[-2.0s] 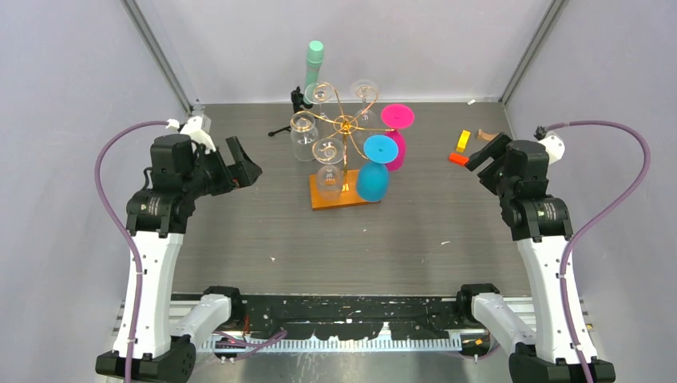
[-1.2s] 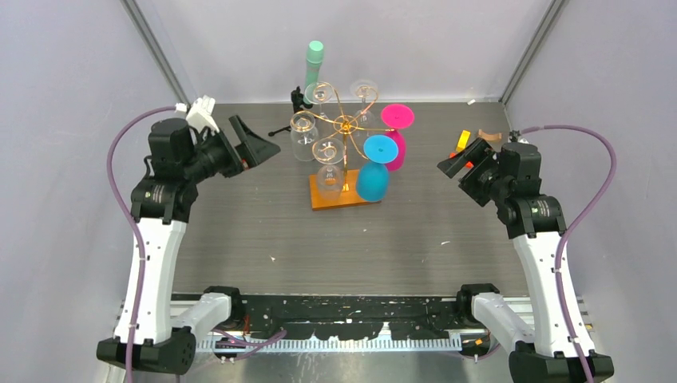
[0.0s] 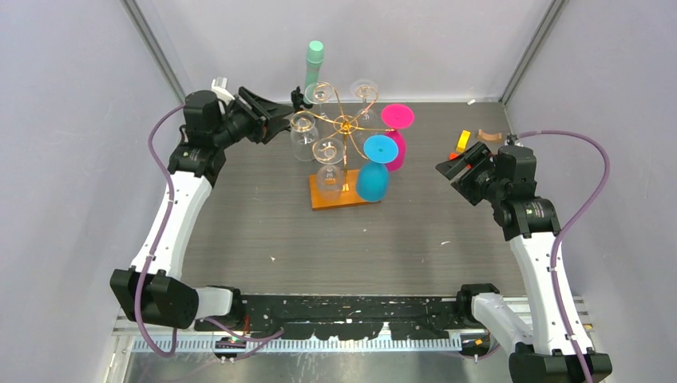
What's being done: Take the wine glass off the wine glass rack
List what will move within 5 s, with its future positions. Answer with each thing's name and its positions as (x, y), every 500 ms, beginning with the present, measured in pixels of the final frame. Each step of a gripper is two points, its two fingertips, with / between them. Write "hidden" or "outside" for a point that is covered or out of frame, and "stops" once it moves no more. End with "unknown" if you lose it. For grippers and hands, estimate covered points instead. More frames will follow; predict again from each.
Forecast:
robot's left gripper: (288, 120)/(292, 109) (291, 125)/(293, 117) (290, 128)/(293, 118) (295, 127)/(296, 124) (294, 126)/(295, 125) (291, 125)/(292, 124) (293, 127)/(293, 126) (289, 137)/(298, 118) (297, 128)/(300, 121) (294, 129)/(296, 126) (291, 125)/(294, 122)
robot's right gripper: (439, 166)/(454, 182) (443, 168)/(458, 183) (448, 168)/(463, 184) (450, 170)/(464, 185) (451, 172)/(465, 188) stops

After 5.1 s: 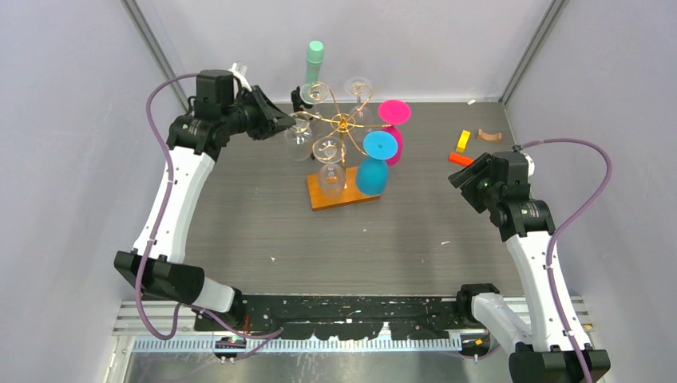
robot's left gripper: (289, 124)/(292, 122) (285, 123)/(285, 123) (276, 132)/(286, 124) (281, 122)/(288, 115) (290, 121)/(294, 115) (297, 120)/(300, 114) (300, 117)/(300, 116) (296, 117)/(296, 116) (291, 109)/(291, 108) (290, 106)/(290, 105) (296, 103)/(297, 102)

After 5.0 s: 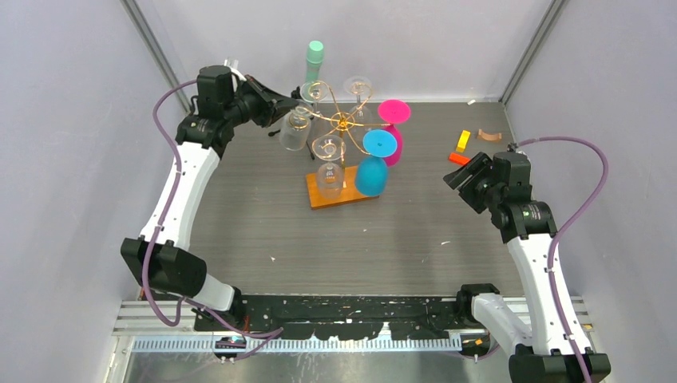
clear wine glass: (296, 127) (306, 127) (309, 130) (305, 138) (299, 148) (292, 189) (311, 193) (311, 182) (303, 176) (301, 169) (325, 148)
robot's left gripper: (295, 103)/(295, 102) (306, 104)/(306, 103) (309, 107)/(309, 106) (309, 113)/(310, 112) (299, 125)/(300, 124) (290, 167)/(290, 167) (301, 169)/(301, 168) (294, 158)/(293, 157) (283, 154)/(283, 153) (273, 148)/(271, 147) (279, 159)/(261, 139)
robot's right gripper: (447, 178)/(462, 192) (443, 176)/(458, 190) (441, 175)/(456, 190) (441, 175)/(455, 190) (436, 173)/(452, 189) (407, 189)/(416, 207) (350, 210)/(357, 222) (329, 199)/(332, 208) (325, 184)/(320, 187) (316, 175)/(315, 175) (323, 162)/(323, 161)

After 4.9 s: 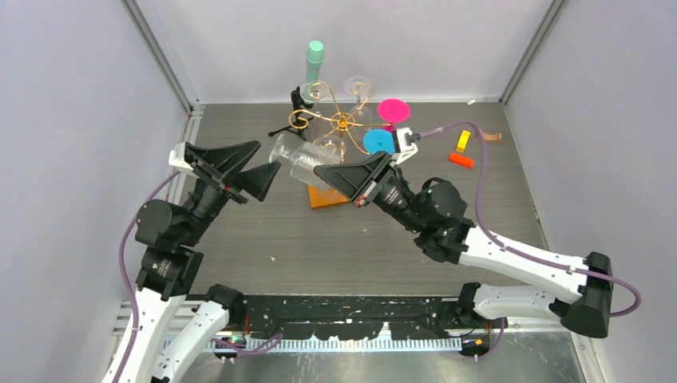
clear wine glass: (305, 160) (427, 92) hidden hidden (445, 178) (443, 174) stops
robot's left gripper: (279, 159)/(260, 139) (272, 153)/(279, 141) (280, 165)/(299, 153) (279, 165)/(301, 157) (278, 169)/(301, 162) (273, 172)/(297, 165) (280, 172)/(300, 165) (304, 156)/(310, 151) (310, 145)/(314, 140) stops
robot's right gripper: (317, 167)/(317, 167) (414, 102)/(416, 103) (488, 117)/(490, 118) (454, 162)/(455, 163) (436, 170)/(437, 170) (431, 163)/(441, 167) (434, 146)/(448, 153) (429, 166)/(438, 173) (424, 171)/(431, 177) stops

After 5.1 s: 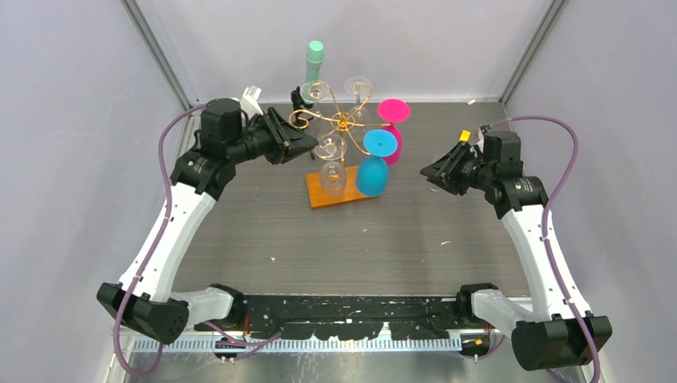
robot's left gripper: (314, 145)/(317, 141) (316, 147)/(320, 142) (306, 145)/(315, 135) (311, 147)/(318, 139) (318, 147)/(322, 141) (324, 146)/(325, 145) (324, 147)/(324, 146) (315, 144)/(315, 144) (315, 136)/(315, 136) (328, 135)/(328, 134) (335, 142)/(335, 141)

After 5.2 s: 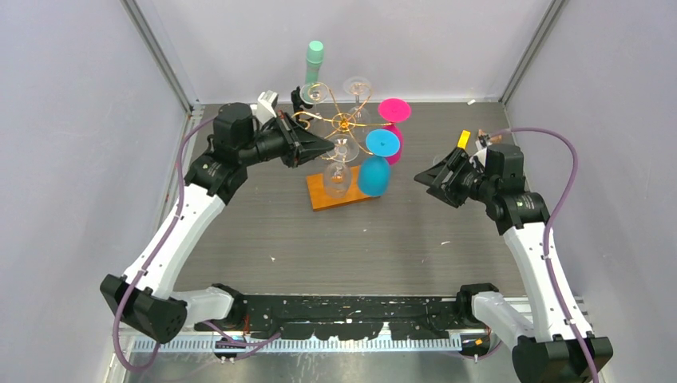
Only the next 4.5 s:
slender clear wine glass: (338, 170) (339, 181) (339, 192) (341, 191) (345, 174) (344, 140) (337, 129) (338, 122) (340, 115) (294, 98)
robot's left gripper: (333, 145)/(333, 145) (325, 165)/(325, 165) (323, 171)/(323, 170) (322, 167)/(322, 164) (317, 173)/(314, 150) (314, 169)/(310, 147) (320, 150)/(316, 141) (316, 135)/(315, 133) (319, 122)/(318, 121) (284, 98)/(284, 97)
robot's right gripper: (417, 178)/(428, 189) (365, 202)/(374, 199) (332, 190)/(341, 180) (324, 184)/(325, 182) (338, 152)/(339, 151) (358, 107)/(359, 107) (352, 100)/(353, 100) (361, 100)/(361, 101) (364, 103)/(367, 108) (368, 114)/(373, 119)

